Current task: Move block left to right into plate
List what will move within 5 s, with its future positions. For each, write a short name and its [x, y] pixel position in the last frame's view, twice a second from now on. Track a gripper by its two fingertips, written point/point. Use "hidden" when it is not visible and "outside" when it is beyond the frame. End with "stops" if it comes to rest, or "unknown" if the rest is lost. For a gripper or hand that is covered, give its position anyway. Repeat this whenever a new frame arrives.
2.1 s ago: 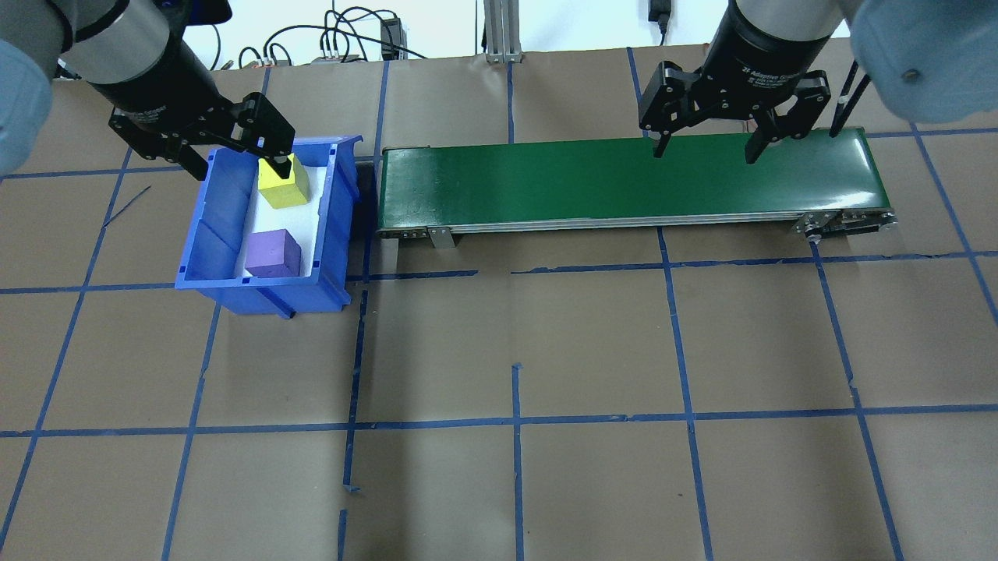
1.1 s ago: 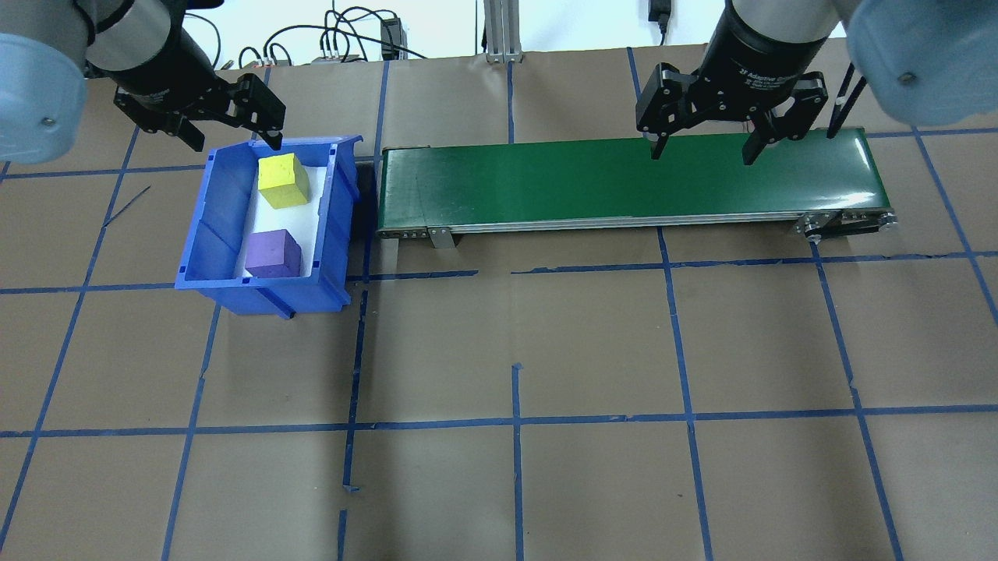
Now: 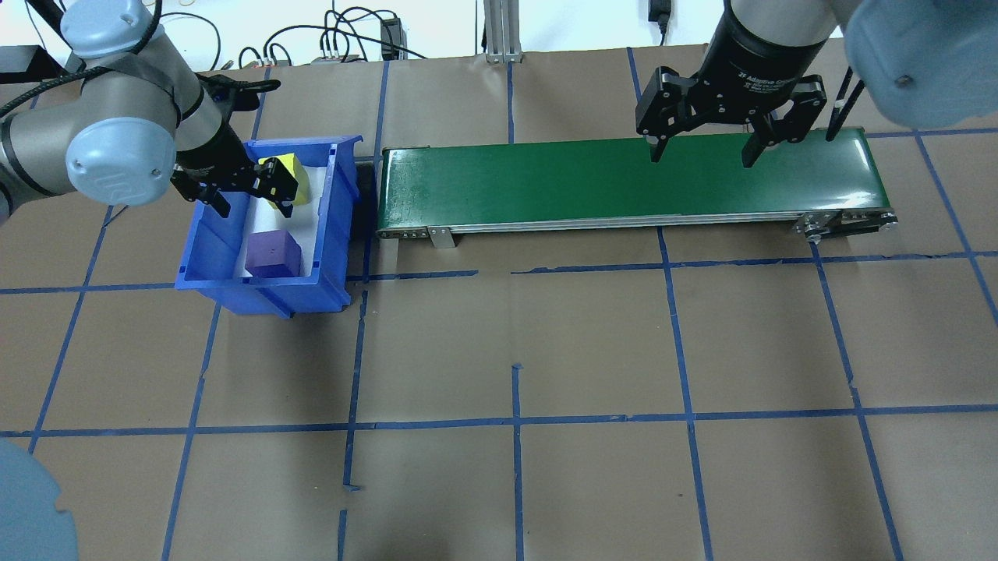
purple block: [273, 256] [273, 256] [273, 256] [274, 256] [263, 214] [246, 154] [305, 132] [378, 155] [405, 174] [426, 179] [445, 176]
robot's left gripper: [228, 210]/[287, 210] [233, 234]/[290, 234] [242, 245]/[297, 243] [269, 256]/[288, 255] [257, 236]/[275, 235] [227, 150]/[248, 150] [294, 124]/[313, 124] [372, 151]/[389, 151] [381, 167]/[431, 167] [379, 157]/[434, 157] [298, 107]/[356, 103]

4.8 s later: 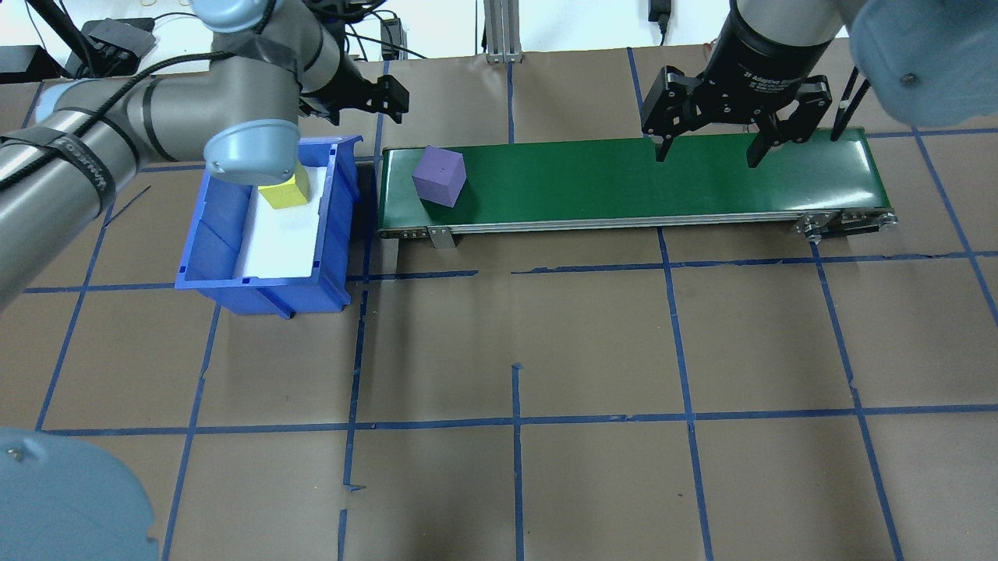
purple block: [438, 176] [459, 175] [480, 174] [501, 173] [522, 172] [542, 171] [563, 171] [583, 170] [605, 169] [626, 167] [648, 167]
yellow block: [284, 181] [284, 181] [284, 181] [284, 181] [284, 181] [287, 180] [286, 161] [288, 121] [306, 114] [331, 126] [361, 143]
robot's left gripper: [339, 119]/[396, 117] [237, 119]/[294, 108] [229, 150]/[283, 136] [249, 162]/[300, 145] [261, 172]/[310, 155] [288, 180]/[299, 176] [285, 162]/[292, 160] [290, 113]/[298, 111] [309, 111]/[318, 109] [335, 122]/[343, 120] [362, 136]/[370, 135]
robot's right gripper: [661, 154]/[746, 161] [662, 154]/[747, 160] [667, 148]/[753, 153] [660, 158]/[741, 164] [675, 143]/[747, 152] [738, 123]/[797, 135] [778, 143]/[828, 156] [777, 151]/[827, 166] stops

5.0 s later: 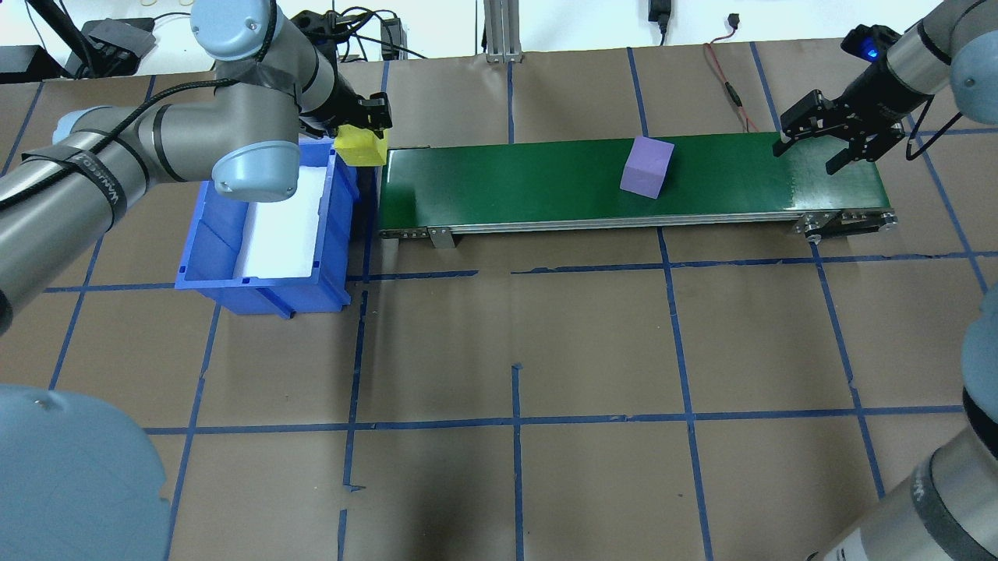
purple block: [647, 167] [668, 165] [689, 164] [709, 164] [731, 163] [752, 162] [773, 162] [789, 165] [866, 161] [970, 175] hidden
yellow block: [360, 143] [367, 145] [383, 148] [391, 153] [396, 165] [410, 166] [432, 162] [450, 162] [470, 161] [490, 160] [510, 160]
robot's left gripper: [362, 136]/[370, 135] [367, 137]/[375, 136] [388, 138]/[397, 137] [391, 145]/[401, 145] [368, 159]/[422, 154] [364, 152]/[419, 148] [321, 122]/[383, 122] [223, 160]/[302, 160] [208, 196]/[289, 194] [206, 174]/[287, 173] [201, 170]/[282, 170]
robot's right gripper: [776, 153]/[826, 170] [772, 151]/[821, 169] [771, 152]/[820, 170] [770, 154]/[819, 172] [763, 149]/[812, 170] [749, 144]/[798, 165] [746, 149]/[790, 169] [770, 170]/[783, 175] [825, 164]/[830, 165] [992, 193]/outside outside

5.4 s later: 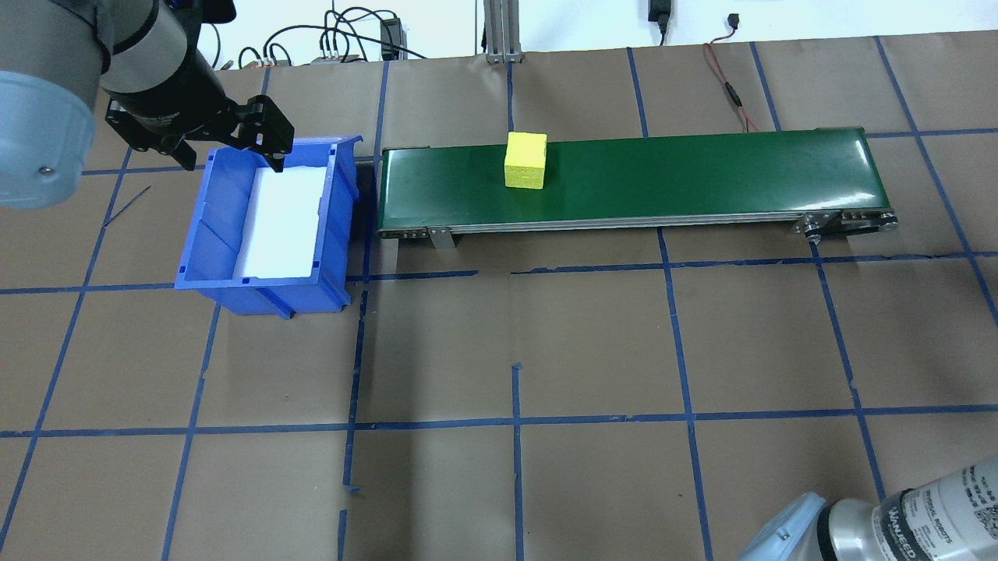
yellow block: [526, 159] [544, 159] [564, 158] [583, 157] [601, 156] [621, 156] [640, 154] [660, 154] [680, 153] [701, 153] [722, 151]
robot's right gripper: outside outside outside [884, 164]/[942, 176] [809, 151]/[857, 163] [784, 148]/[833, 161] [779, 151]/[827, 162] [776, 155]/[824, 165] [775, 155]/[823, 166] [775, 149]/[823, 161] [749, 141]/[798, 155]

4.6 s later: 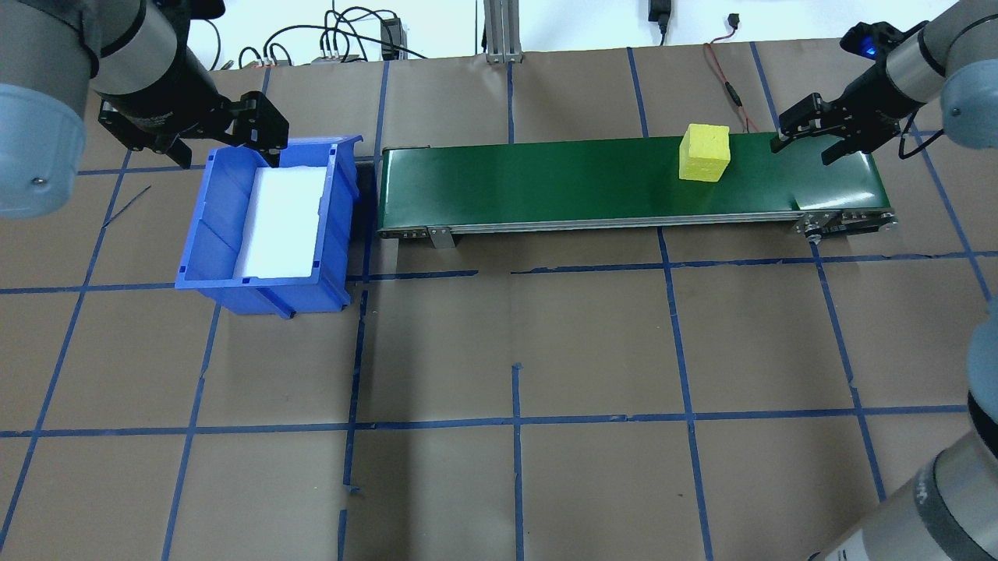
yellow block: [703, 153] [724, 151] [746, 152] [764, 153] [786, 150] [841, 146] hidden hidden hidden hidden hidden
robot's left gripper: [191, 160]/[274, 160] [195, 169]/[277, 169] [201, 175]/[281, 175] [194, 188]/[277, 189] [189, 198]/[273, 199] [202, 207]/[283, 208] [229, 192]/[305, 191] [259, 196]/[332, 192] [249, 196]/[323, 194] [236, 194]/[313, 193] [236, 193]/[312, 193]
robot's right gripper: [773, 148]/[822, 160] [746, 140]/[795, 154] [735, 140]/[784, 154] [731, 141]/[775, 156] [759, 160]/[771, 163] [818, 153]/[828, 154] outside outside outside outside outside

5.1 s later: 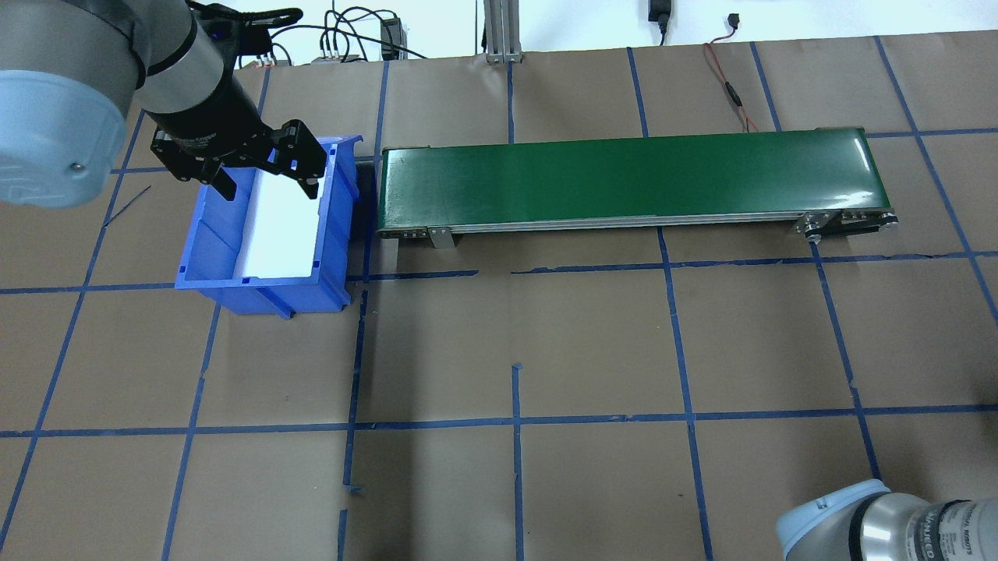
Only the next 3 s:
robot's right gripper: outside outside outside [854, 191]/[950, 186] [705, 172]/[801, 184] [688, 172]/[781, 187] [688, 178]/[781, 193]

